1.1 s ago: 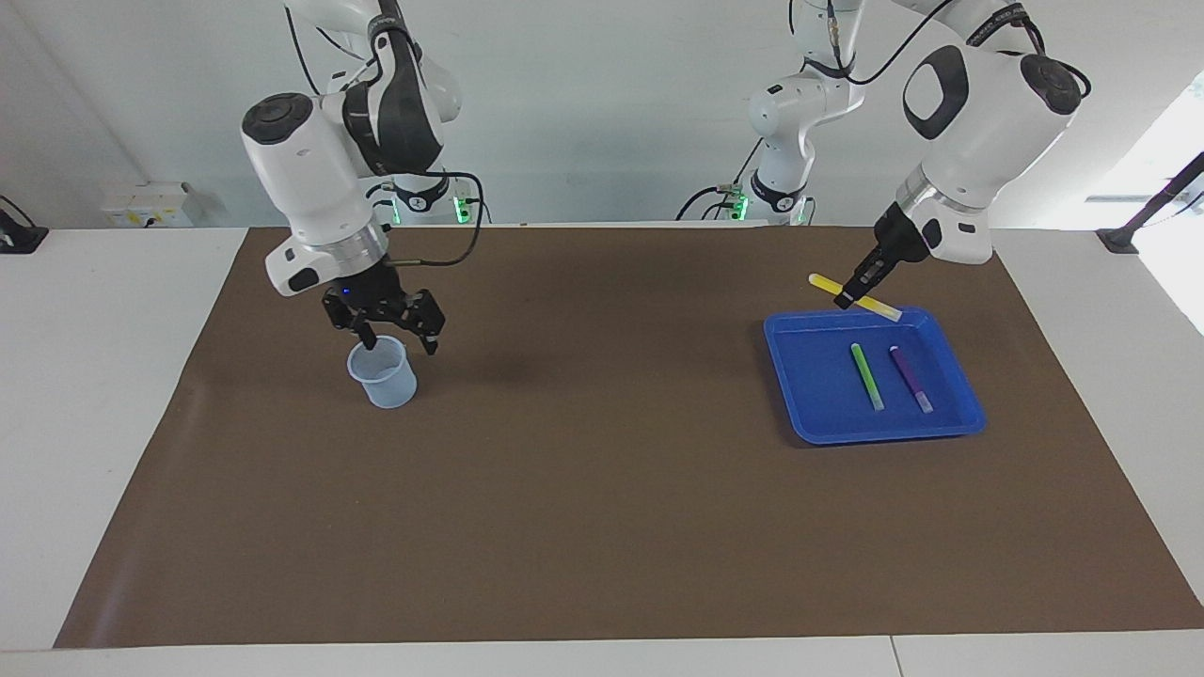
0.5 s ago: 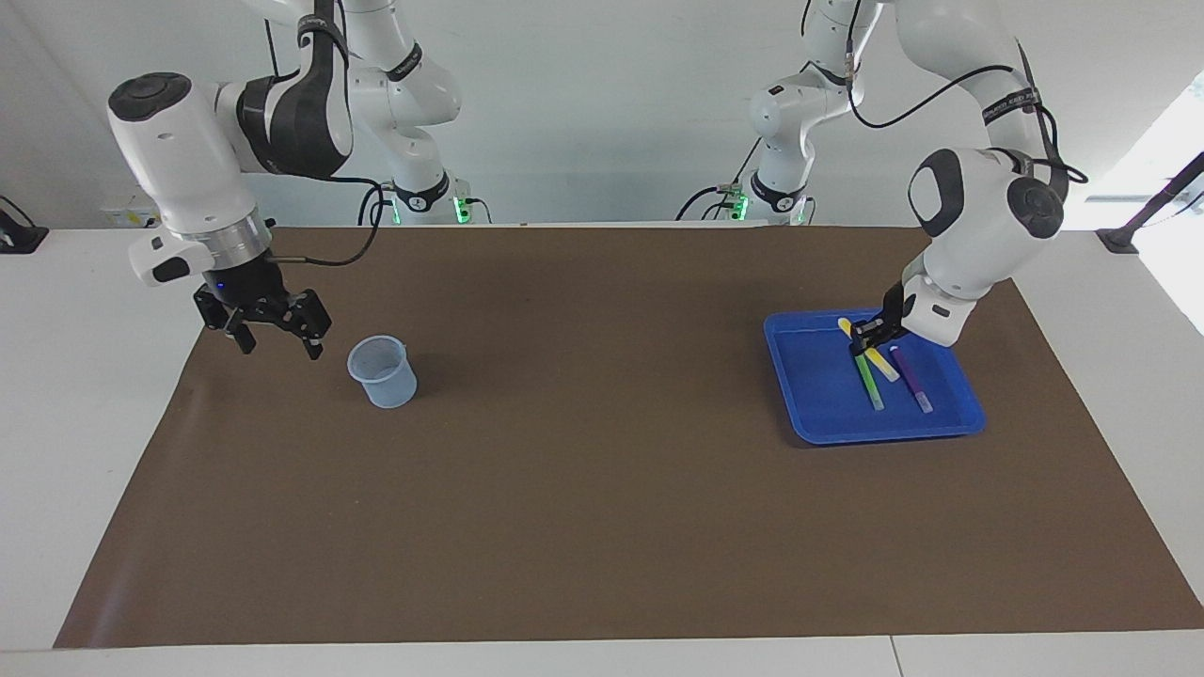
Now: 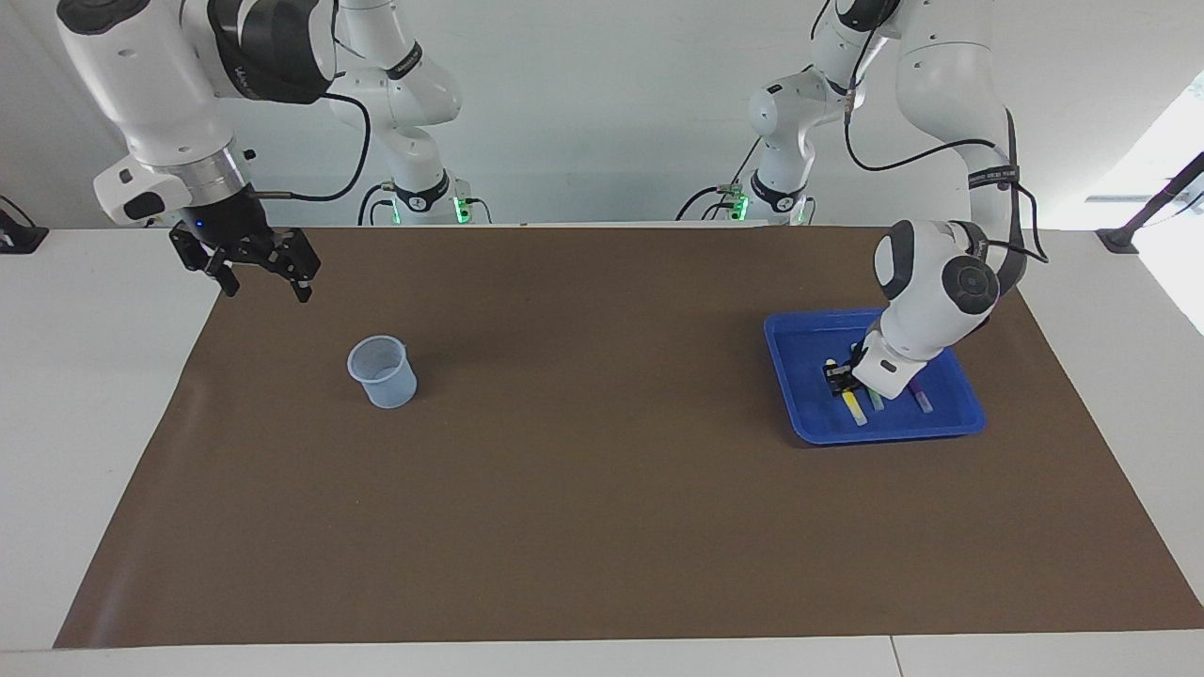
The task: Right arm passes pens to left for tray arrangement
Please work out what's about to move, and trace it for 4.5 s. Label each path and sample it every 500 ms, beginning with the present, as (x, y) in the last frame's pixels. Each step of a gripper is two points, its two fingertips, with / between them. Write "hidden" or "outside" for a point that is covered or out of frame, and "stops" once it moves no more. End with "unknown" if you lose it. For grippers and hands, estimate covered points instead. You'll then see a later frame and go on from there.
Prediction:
robot's left gripper: (839, 393)/(848, 392) (834, 385)/(843, 384) (836, 381)/(845, 380) (823, 381)/(862, 376) (822, 381)/(869, 376) (839, 381)/(889, 375) (846, 375)/(898, 368) (833, 364)/(886, 356) (842, 279)/(901, 269) (844, 258)/(900, 250)
robot's right gripper: (237, 292)/(304, 297) (260, 277)/(328, 281) (271, 275)/(340, 277) (263, 257)/(332, 260) stops

